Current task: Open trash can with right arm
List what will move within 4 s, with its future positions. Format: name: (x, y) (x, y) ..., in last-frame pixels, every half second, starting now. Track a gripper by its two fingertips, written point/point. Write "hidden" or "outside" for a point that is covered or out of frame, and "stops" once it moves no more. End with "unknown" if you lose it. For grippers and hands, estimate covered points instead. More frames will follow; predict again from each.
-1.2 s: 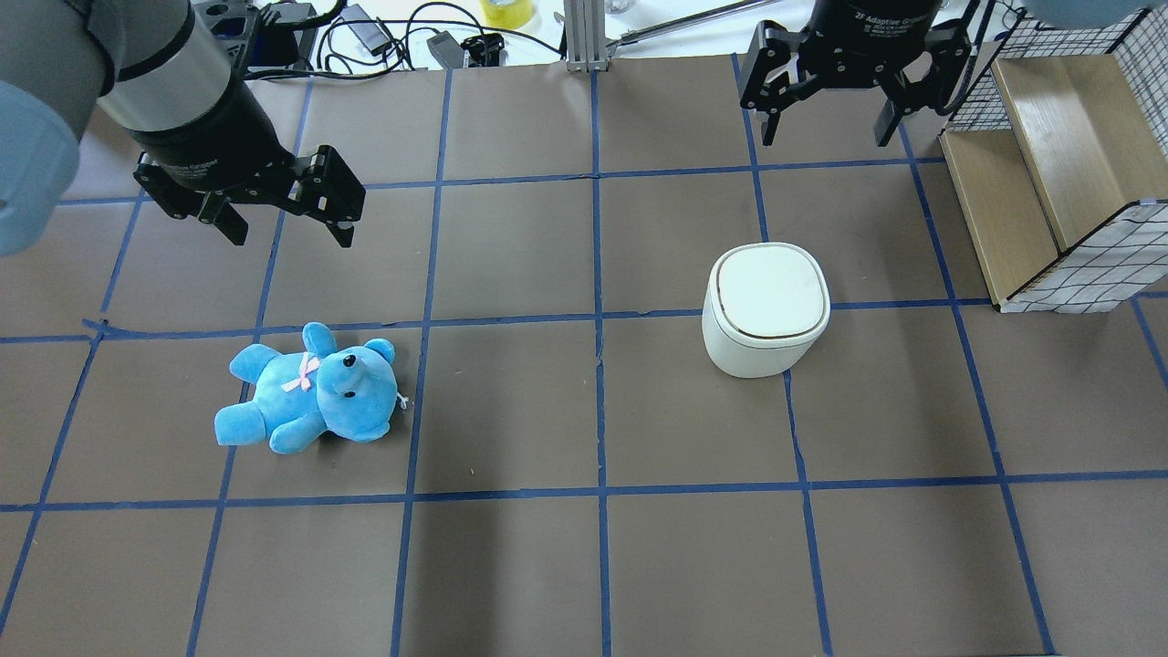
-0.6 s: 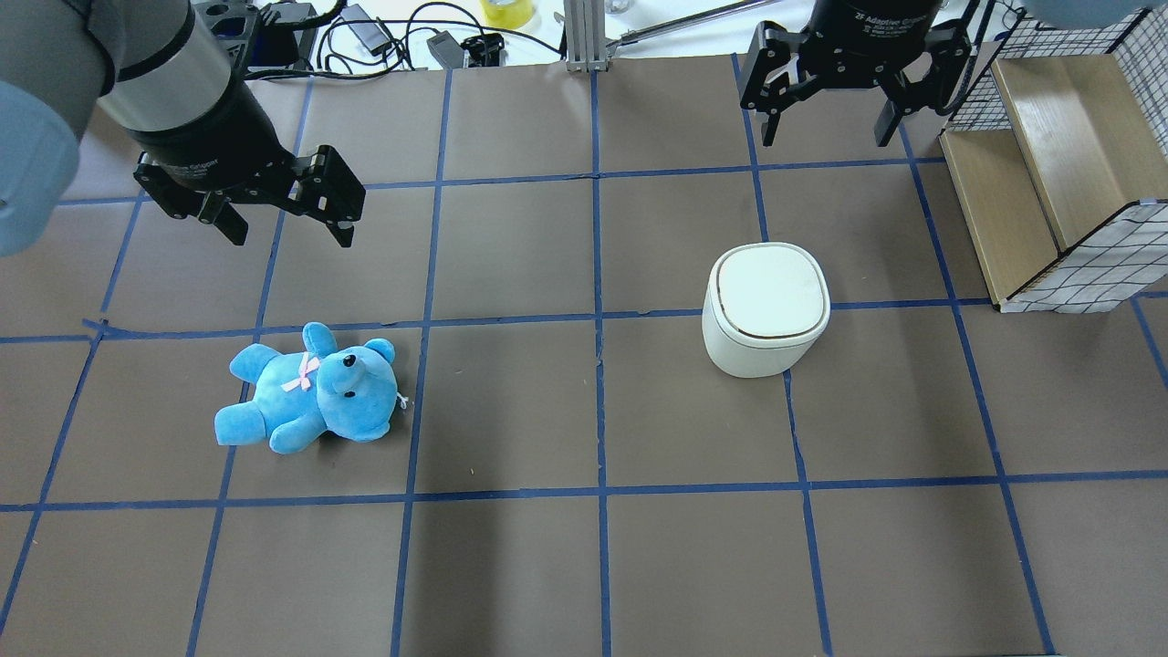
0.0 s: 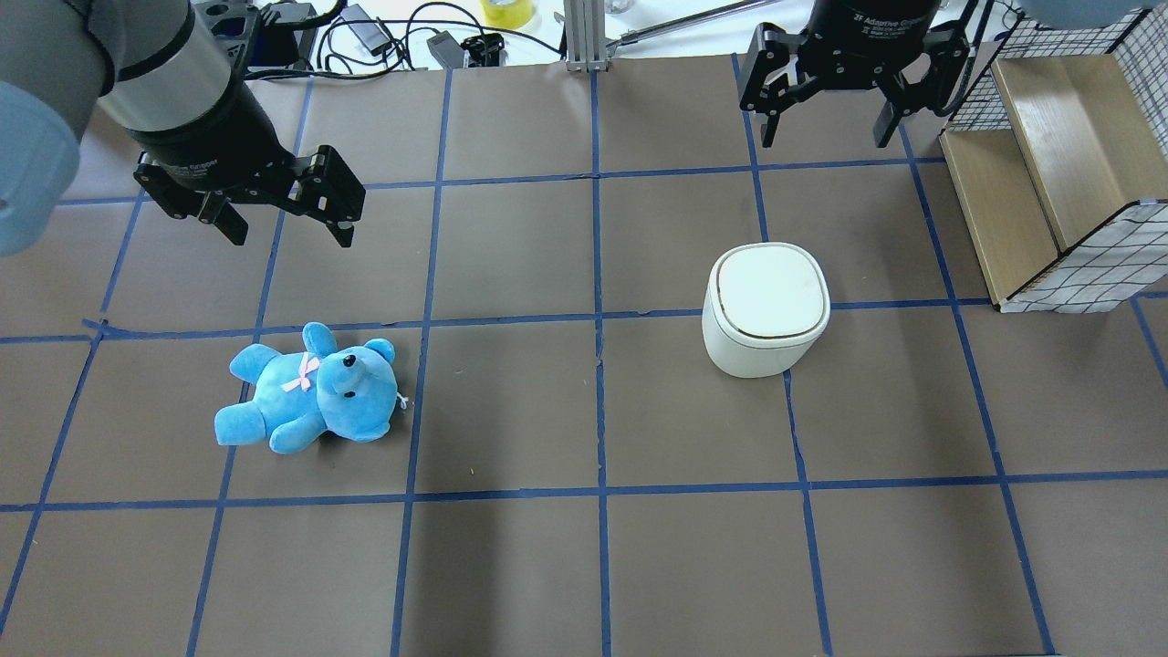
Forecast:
robot's right gripper: (771, 139)/(875, 139) (771, 139)/(876, 139) (770, 140)/(874, 140) (768, 147)/(865, 147) (786, 223)/(799, 223) (778, 270)/(778, 270) (772, 287)/(772, 287) (773, 288)/(773, 288) (755, 221)/(818, 222)

